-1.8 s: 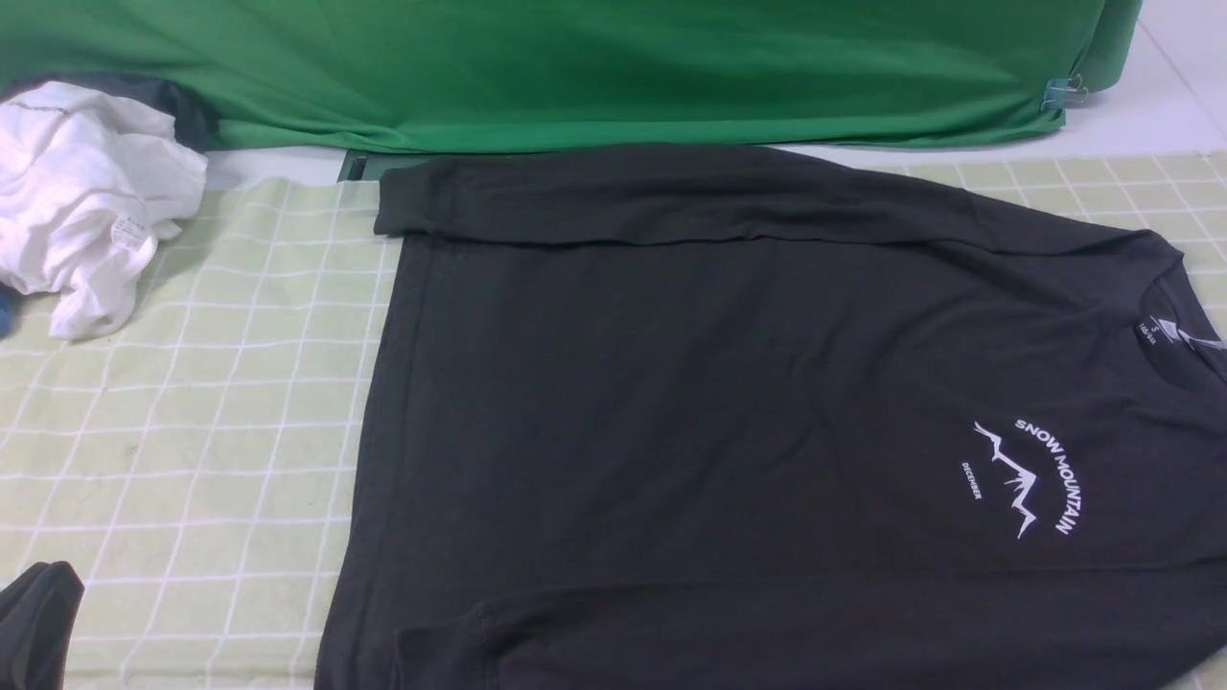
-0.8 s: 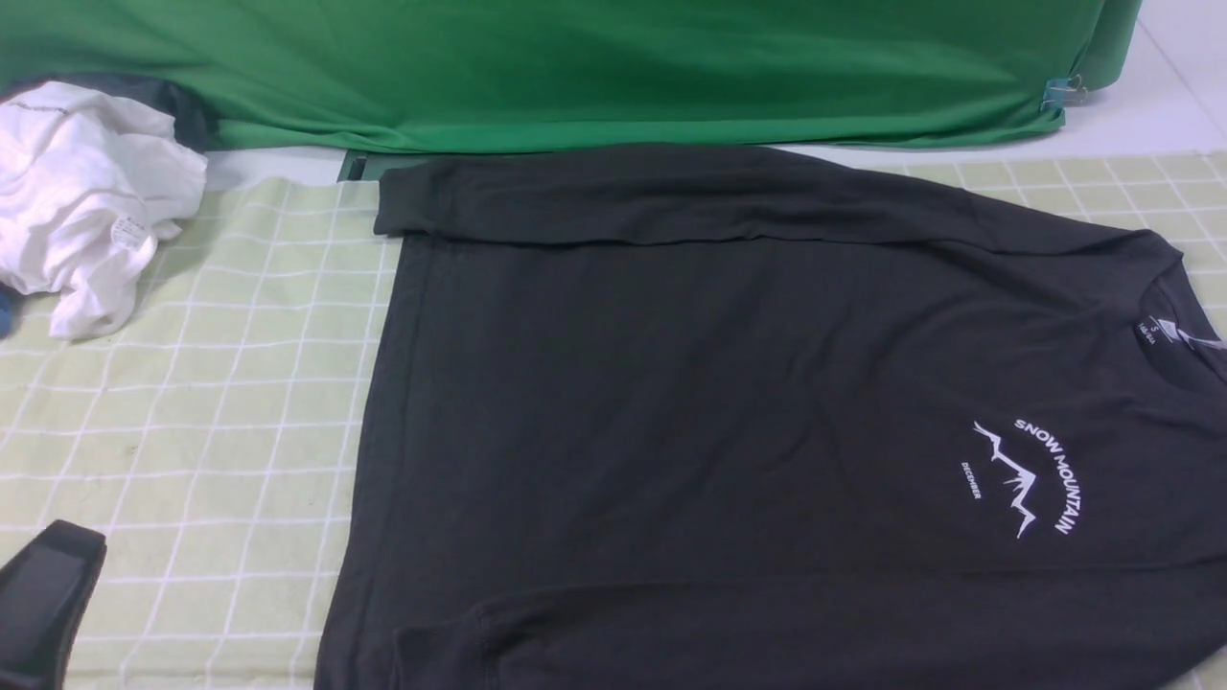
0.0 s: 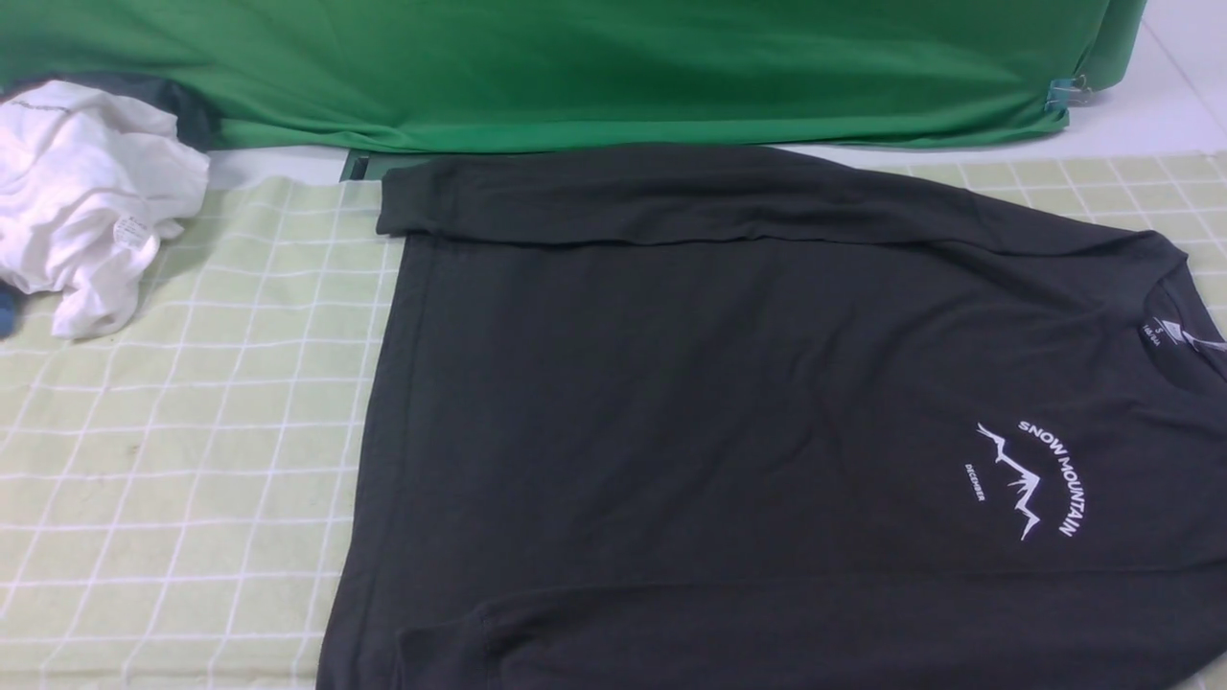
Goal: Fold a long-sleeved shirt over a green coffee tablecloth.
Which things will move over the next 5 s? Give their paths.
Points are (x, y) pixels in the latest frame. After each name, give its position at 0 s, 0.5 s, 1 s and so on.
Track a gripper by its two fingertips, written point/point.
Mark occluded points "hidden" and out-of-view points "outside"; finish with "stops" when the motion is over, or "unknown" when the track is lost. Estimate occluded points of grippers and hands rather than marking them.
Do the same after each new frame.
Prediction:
black long-sleeved shirt: (782, 441) (782, 441) (782, 441) (782, 441) (782, 439) (768, 424) (755, 414) stops
robot's left gripper: outside (325, 562)/(330, 561) (399, 685)/(441, 688) (413, 651)/(480, 656) (446, 638)/(455, 639) (461, 355)/(470, 353) (438, 330)/(445, 328) (331, 192)/(383, 168) (380, 248)/(426, 215) (398, 219)/(416, 202) (421, 76)/(424, 73)

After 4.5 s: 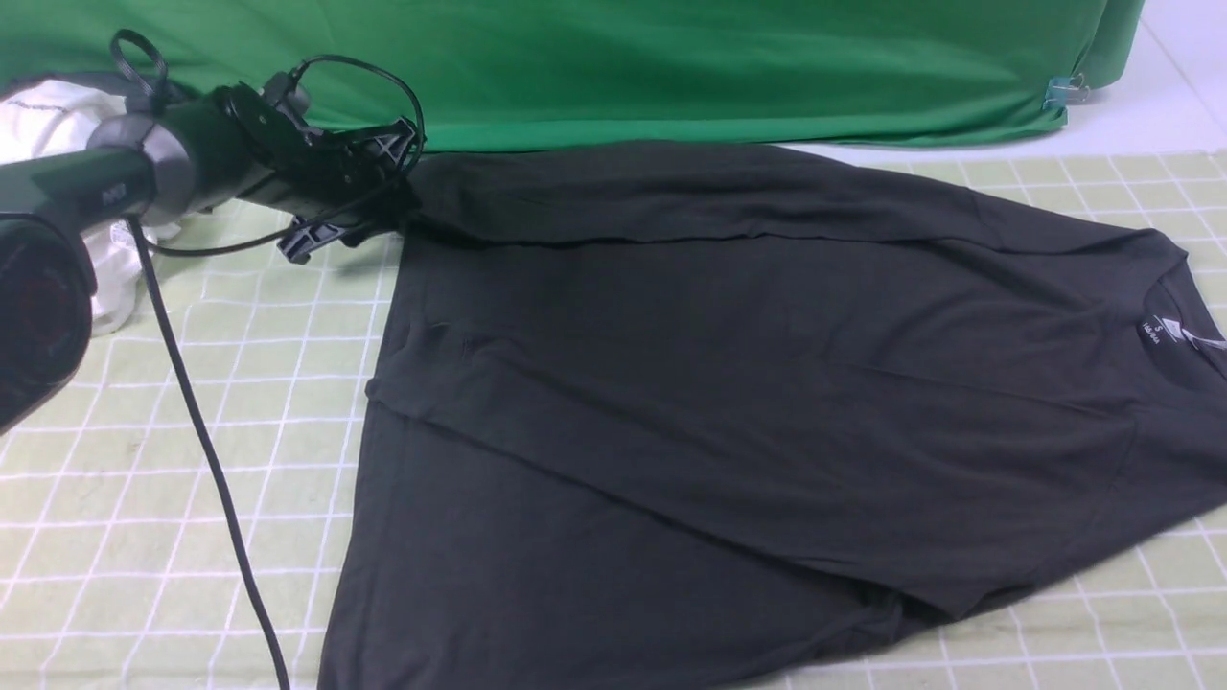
black long-sleeved shirt: (755, 414) (755, 418) (755, 422) (755, 426) (755, 426) (755, 426) (755, 426) (755, 426) (755, 426) (755, 426) (764, 441)
robot's left gripper: (398, 219)/(416, 202) (421, 76)/(424, 73) (403, 412)/(407, 409) (392, 494)/(426, 479) (293, 614)/(394, 603) (313, 687)/(411, 676) (364, 686)/(405, 686) (353, 676)/(357, 676) (355, 665)/(358, 665) (359, 663)/(362, 663) (352, 673)/(355, 673)
robot's right gripper: outside outside outside outside outside outside outside (943, 622)/(972, 554) (907, 635)/(929, 573) (889, 632)/(908, 574) (923, 612)/(924, 607)

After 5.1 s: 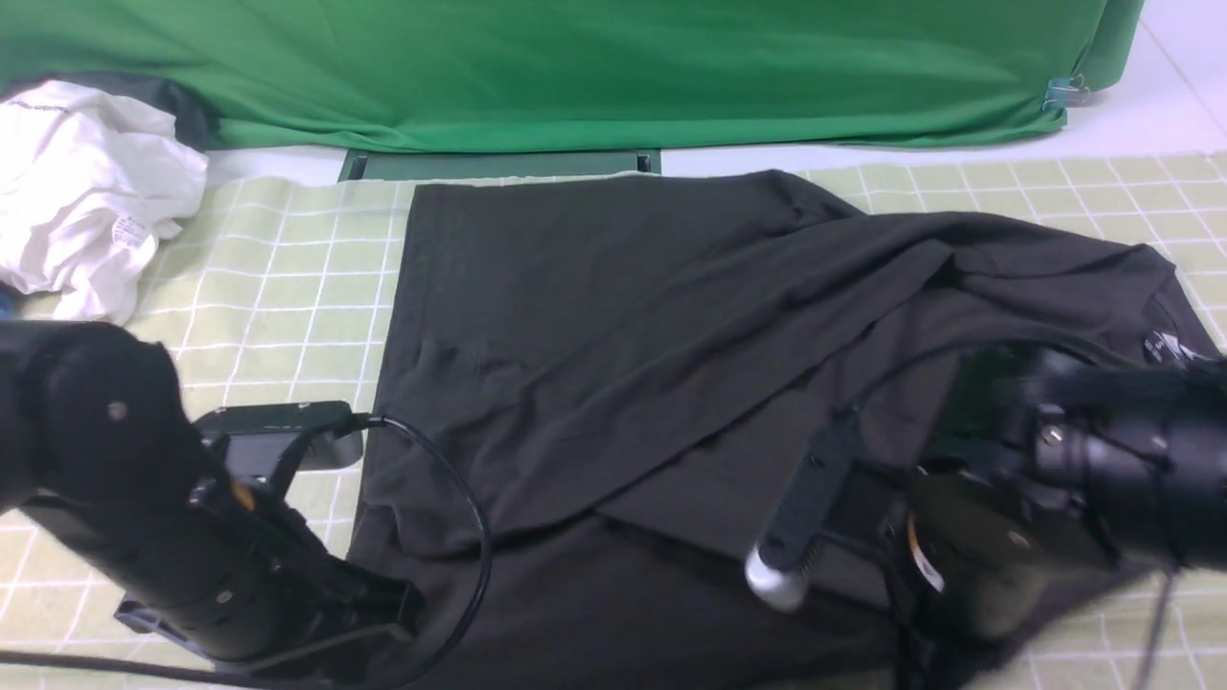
black long-sleeved shirt: (767, 445) (790, 468) (806, 470) (806, 427) (796, 387) (788, 359) stops
robot's left gripper: (345, 675)/(349, 676) outside (377, 590)/(380, 589) (454, 399)/(457, 398) (415, 316)/(418, 315) (439, 262)/(441, 261) (429, 239)/(437, 235) (370, 87)/(428, 57) (426, 126)/(428, 126) (432, 119)/(434, 118) (432, 116)/(434, 115)
robot's right gripper: (933, 640)/(935, 635) outside (977, 570)/(981, 567) (940, 408)/(942, 406) (881, 281)/(884, 278) (862, 242)/(865, 240) (832, 228)/(862, 200) (887, 84)/(927, 51) (1155, 202)/(1155, 202) outside outside

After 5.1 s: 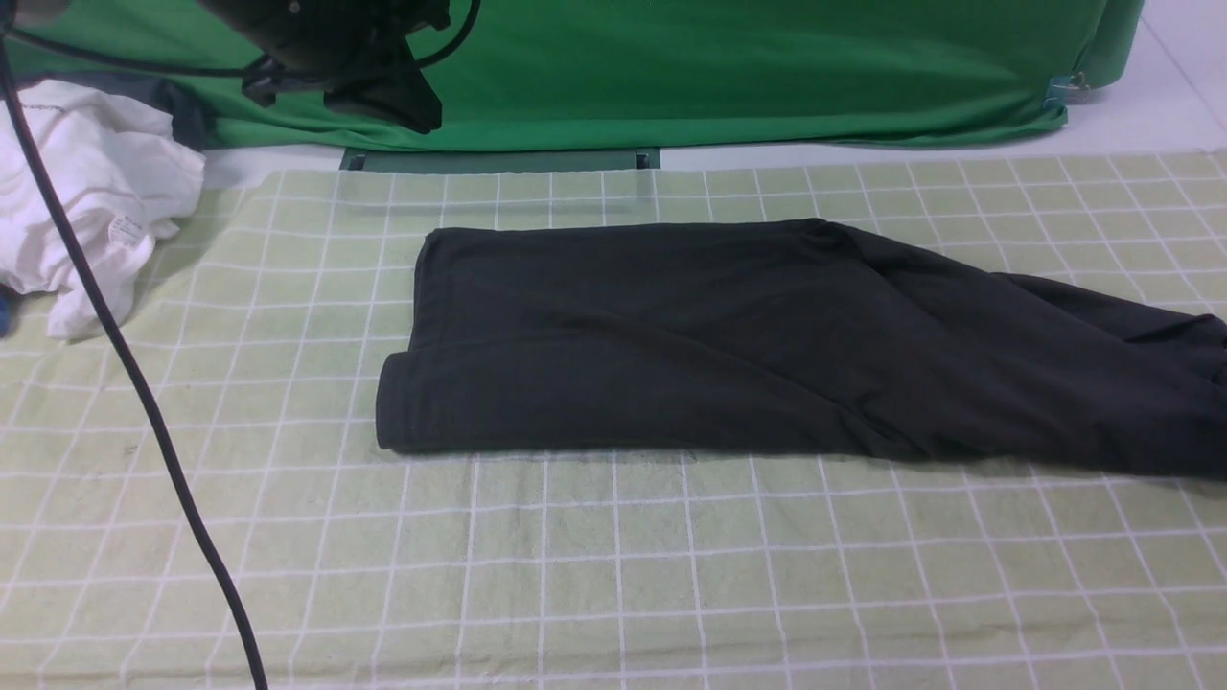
black long-sleeved shirt: (786, 351) (790, 348) (792, 349) (792, 349) (792, 349) (855, 353) (832, 345) (711, 345) stops
robot's left gripper: (433, 118)/(434, 118) (422, 131)/(424, 130) (392, 141)/(394, 140) (390, 141)/(391, 141) (391, 141)/(393, 141) (385, 181)/(387, 180) (381, 225)/(383, 225) (383, 218)/(385, 218) (384, 225)/(386, 224) (421, 370)/(423, 369) (427, 396)/(468, 393)
robot's right gripper: outside outside outside outside outside outside (1174, 163)/(1178, 163) (616, 223)/(623, 223) (532, 311)/(607, 298) (906, 310)/(990, 288) (892, 473)/(967, 452)

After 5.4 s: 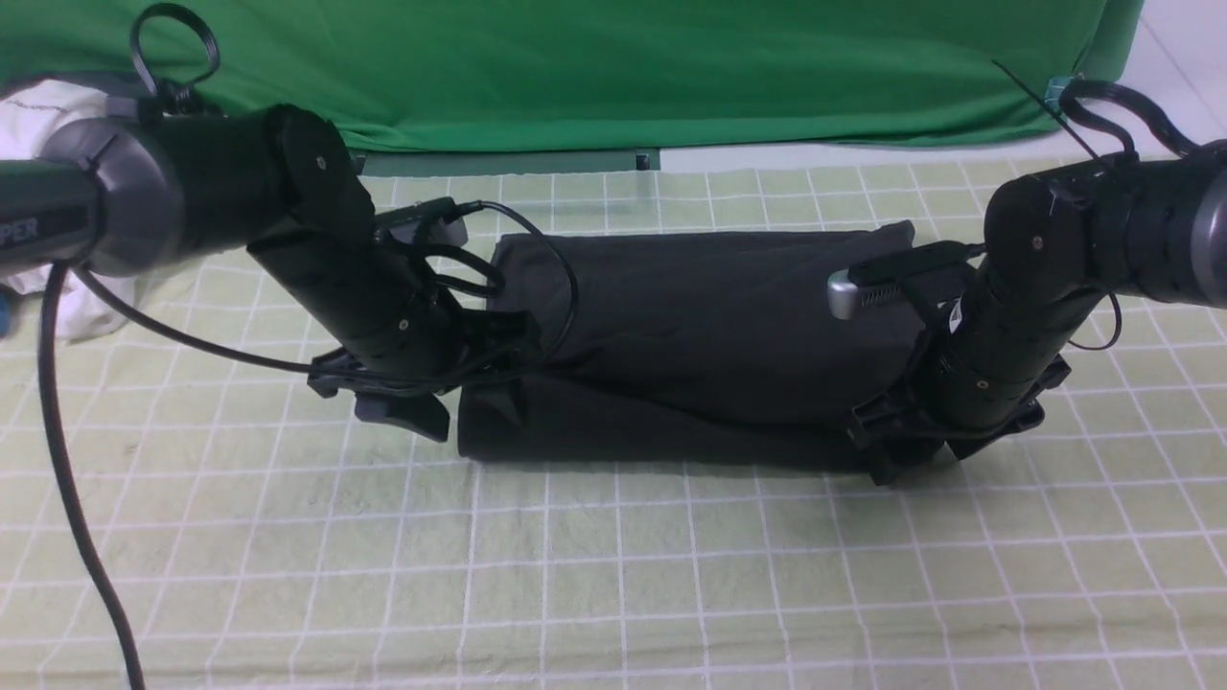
black long-sleeved shirt: (706, 353) (725, 379) (745, 406) (757, 425) (756, 432) (754, 440) (749, 448) (739, 457) stops
robot's left gripper: (450, 428)/(520, 417) (481, 464)/(489, 462) (442, 514)/(444, 514) (434, 574)/(437, 574) (471, 513)/(526, 507) (537, 503)/(555, 500) (515, 593)/(522, 592) (481, 567)/(517, 565) (436, 459)/(505, 466) (435, 459)/(492, 467) (460, 463)/(462, 463)
robot's right gripper: (877, 470)/(946, 449) (900, 450)/(909, 447) (947, 472)/(956, 469) (972, 533)/(982, 530) (970, 529)/(980, 526) (968, 526)/(980, 523) (981, 559)/(996, 555) (972, 579)/(1035, 560) (1145, 518)/(1221, 473) outside outside

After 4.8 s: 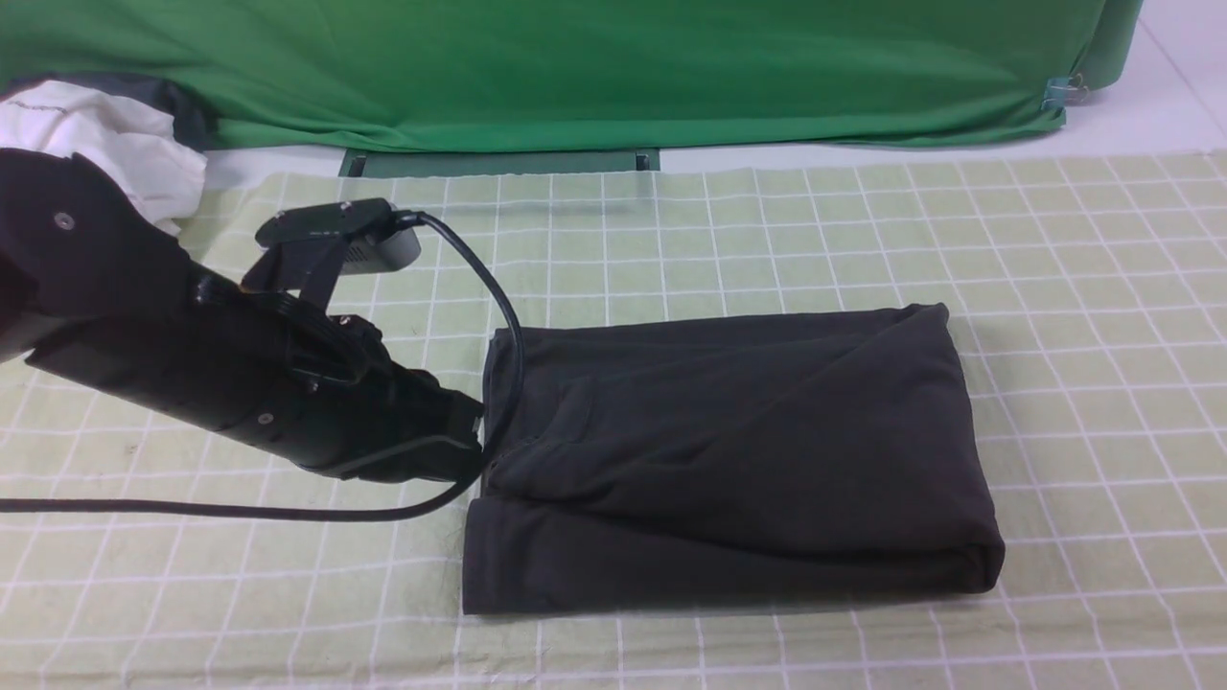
robot's left gripper: (457, 462)/(468, 463) (457, 453)/(459, 453) (452, 450)/(454, 451) (451, 450)/(452, 451) (447, 428)/(449, 429) (308, 358)/(310, 358) outside outside (4, 530)/(8, 530) (66, 581)/(69, 582) (67, 584)/(70, 584)

